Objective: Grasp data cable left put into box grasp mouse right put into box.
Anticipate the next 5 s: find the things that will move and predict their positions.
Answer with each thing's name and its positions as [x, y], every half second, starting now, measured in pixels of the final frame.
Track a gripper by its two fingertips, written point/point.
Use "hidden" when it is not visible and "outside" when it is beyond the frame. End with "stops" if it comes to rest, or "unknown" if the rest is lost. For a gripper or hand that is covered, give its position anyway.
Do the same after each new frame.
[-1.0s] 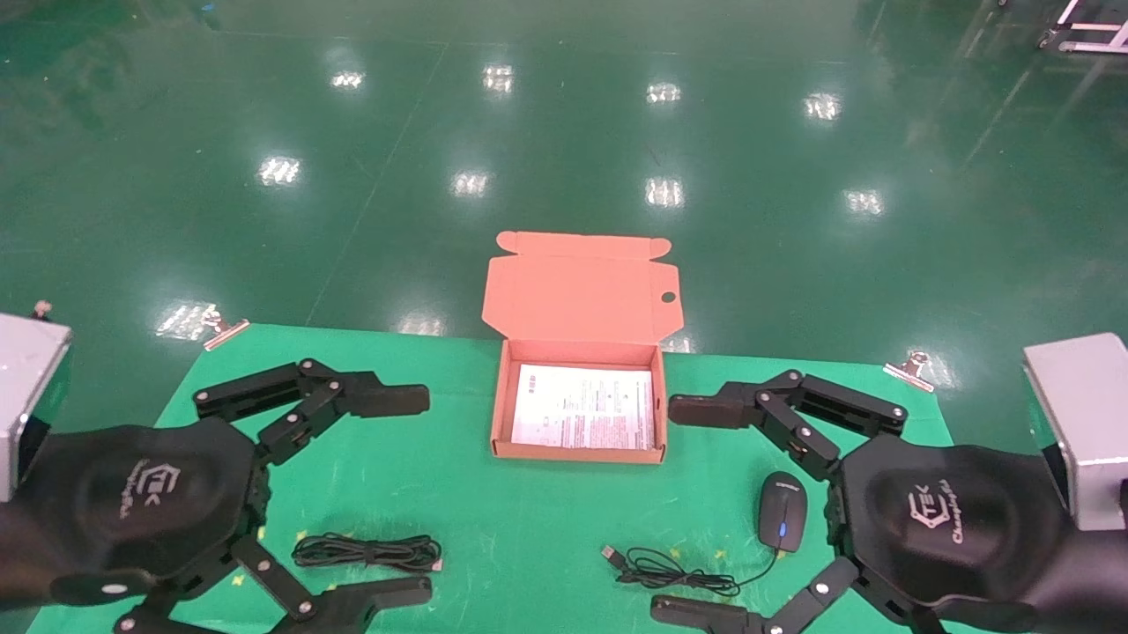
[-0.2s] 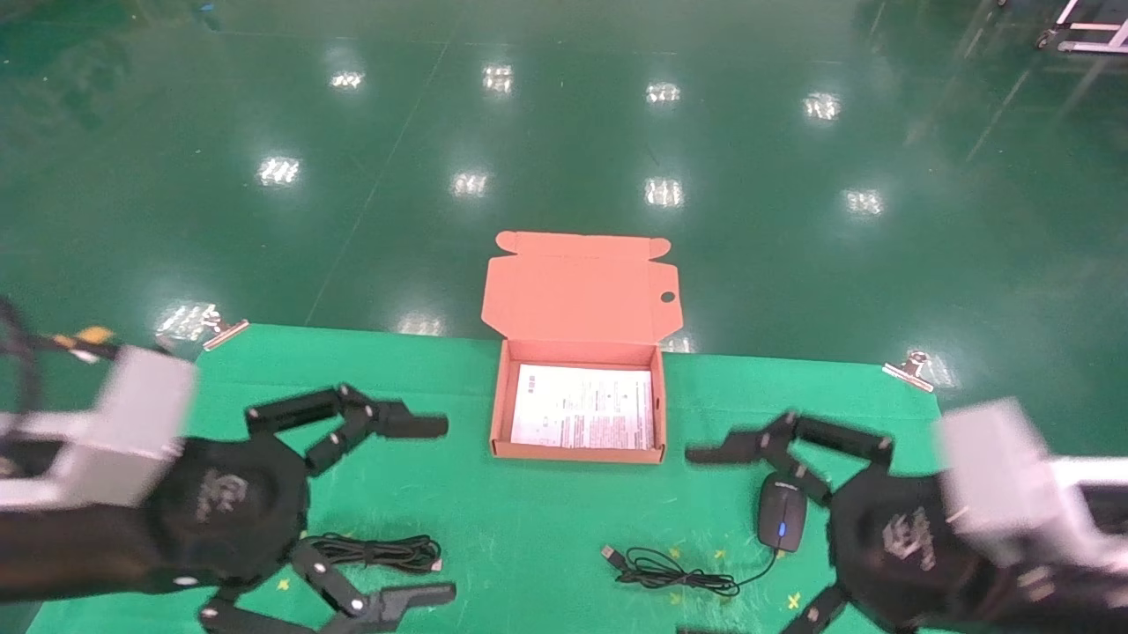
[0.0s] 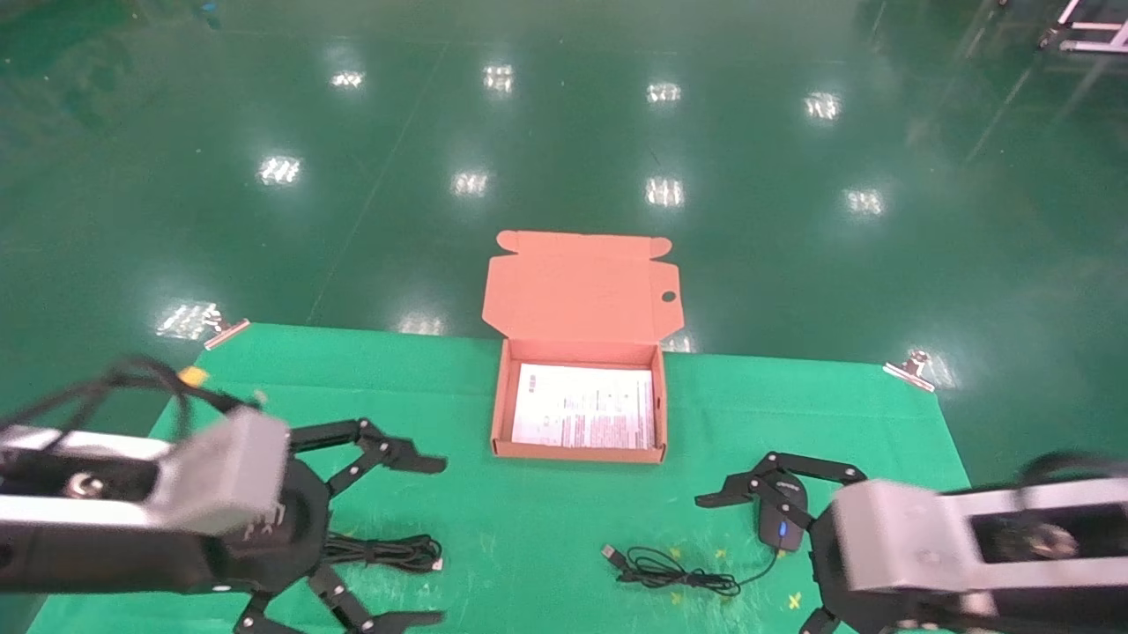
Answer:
bundled black data cable: [367, 553] [367, 553] [367, 553] [367, 553] [367, 553] [367, 553] [367, 551] [370, 507] [387, 293] [411, 168] [381, 179]
black wired mouse: [781, 512] [781, 512] [781, 512] [781, 512] [781, 512] [781, 512] [781, 511] [768, 484] [705, 351] [651, 240] [616, 250]
robot's left gripper: [428, 615]/[438, 495] [364, 605]/[390, 517] [352, 621]/[375, 543] [365, 608]/[375, 536] [369, 592]/[373, 524] [372, 587]/[376, 530] [376, 575]/[378, 545] [359, 532]/[360, 523] [364, 324]/[364, 320] [416, 166]/[415, 162] [376, 183]/[375, 178]
robot's right gripper: outside/[697, 526] [796, 632]/[755, 543] outside/[741, 554] outside/[709, 565] [716, 631]/[702, 558] [713, 626]/[702, 564] [708, 611]/[701, 579] [722, 553]/[721, 543] [722, 324]/[723, 319] [632, 118]/[633, 112] [597, 150]/[597, 144]

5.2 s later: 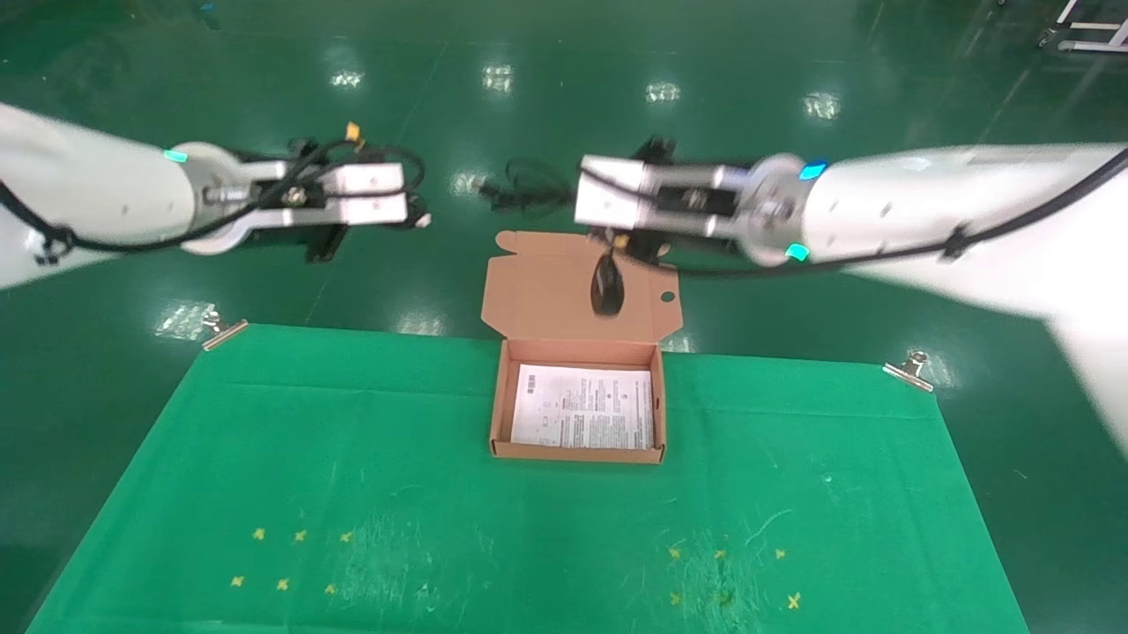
bundled black data cable: [354, 208] [310, 248] [312, 248] [394, 279] [531, 350] [572, 378] stops
black wired mouse: [606, 284] [553, 372] [552, 400] [563, 401] [560, 406] [561, 407] [555, 407] stops
robot's left gripper: [346, 216]/[345, 212] [300, 256]/[299, 252] [299, 257]/[298, 253] [368, 274]/[368, 270] [520, 324]/[521, 321] [567, 351]/[568, 348] [554, 341]/[554, 333] [507, 250]/[507, 221] [487, 342]/[475, 288] [497, 448]/[475, 382] [504, 503]/[482, 422]
robot's right gripper: [584, 204]/[584, 198] [545, 295]/[546, 291] [579, 357]/[580, 353] [603, 361]/[607, 351] [707, 324]/[720, 294] [766, 352]/[788, 293] [767, 354]/[794, 286] [792, 278]/[813, 202] [785, 334]/[799, 260] [725, 430]/[743, 354] [673, 498]/[693, 410]

